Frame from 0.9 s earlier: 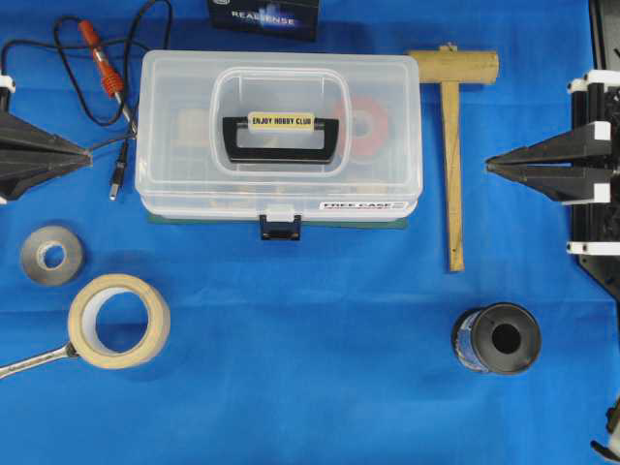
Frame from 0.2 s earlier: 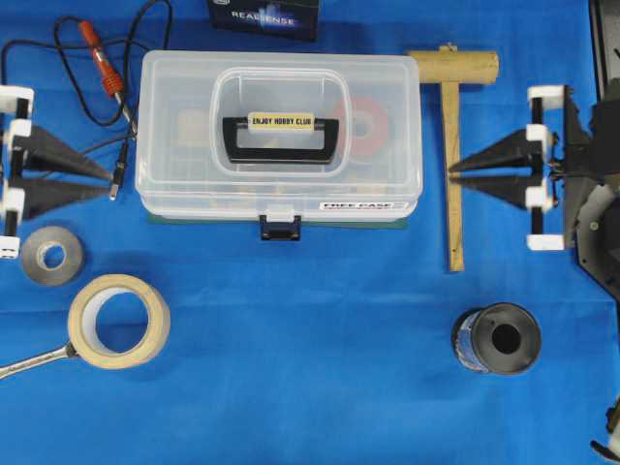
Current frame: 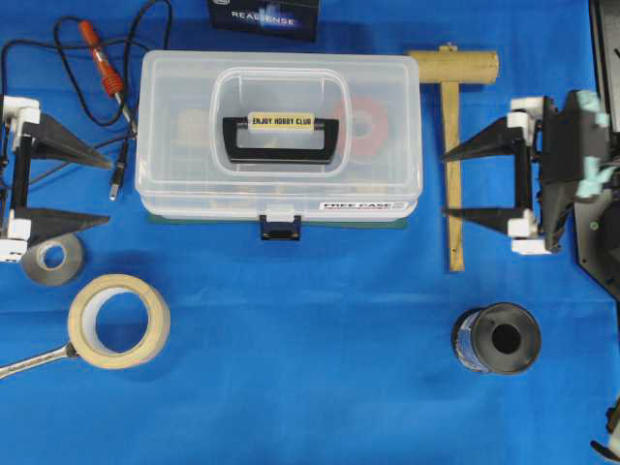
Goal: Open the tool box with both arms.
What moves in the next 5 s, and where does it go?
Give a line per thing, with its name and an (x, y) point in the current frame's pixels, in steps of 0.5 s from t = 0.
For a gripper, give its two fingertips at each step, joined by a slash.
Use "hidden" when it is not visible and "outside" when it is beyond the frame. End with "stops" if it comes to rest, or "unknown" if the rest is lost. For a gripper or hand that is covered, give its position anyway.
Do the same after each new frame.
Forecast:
clear plastic tool box: (279, 137) (279, 137) (277, 136) (278, 136) (278, 133) (278, 128) (277, 122) (277, 115) (278, 109) stops
robot's left gripper: (116, 159)/(111, 223) (106, 126)/(117, 191) (127, 119)/(141, 182) (143, 118)/(158, 181) (144, 116)/(159, 179) (144, 111)/(159, 174) (129, 76)/(148, 141) (108, 13)/(140, 76) outside/(133, 26) outside outside
robot's right gripper: (443, 217)/(445, 154) (425, 197)/(437, 135) (411, 197)/(423, 135) (410, 196)/(422, 134) (406, 193)/(417, 130) (408, 185)/(420, 120) (413, 152)/(430, 87) (414, 104)/(440, 40) (423, 41)/outside outside (471, 0)/outside

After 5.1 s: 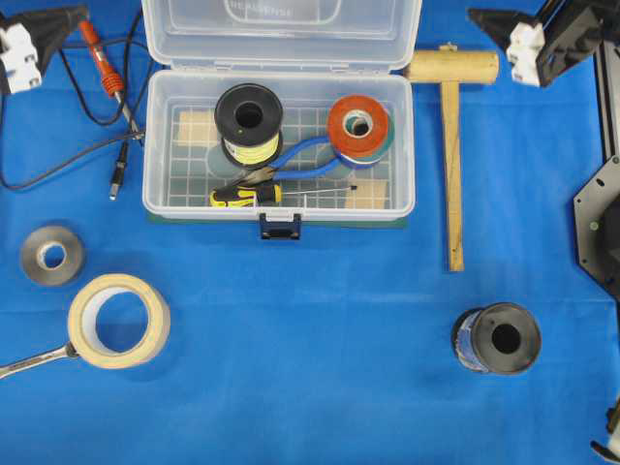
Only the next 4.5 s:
robot's left gripper: outside (83, 3)/(114, 72) (113, 97)/(119, 175) (104, 137)/(99, 217) (79, 152)/(72, 229) (76, 172)/(62, 248) stops
robot's right gripper: (468, 6)/outside (433, 78)/(465, 16) (417, 196)/(424, 123) (442, 220)/(444, 148) (475, 229)/(476, 161) (476, 230)/(479, 167) stops

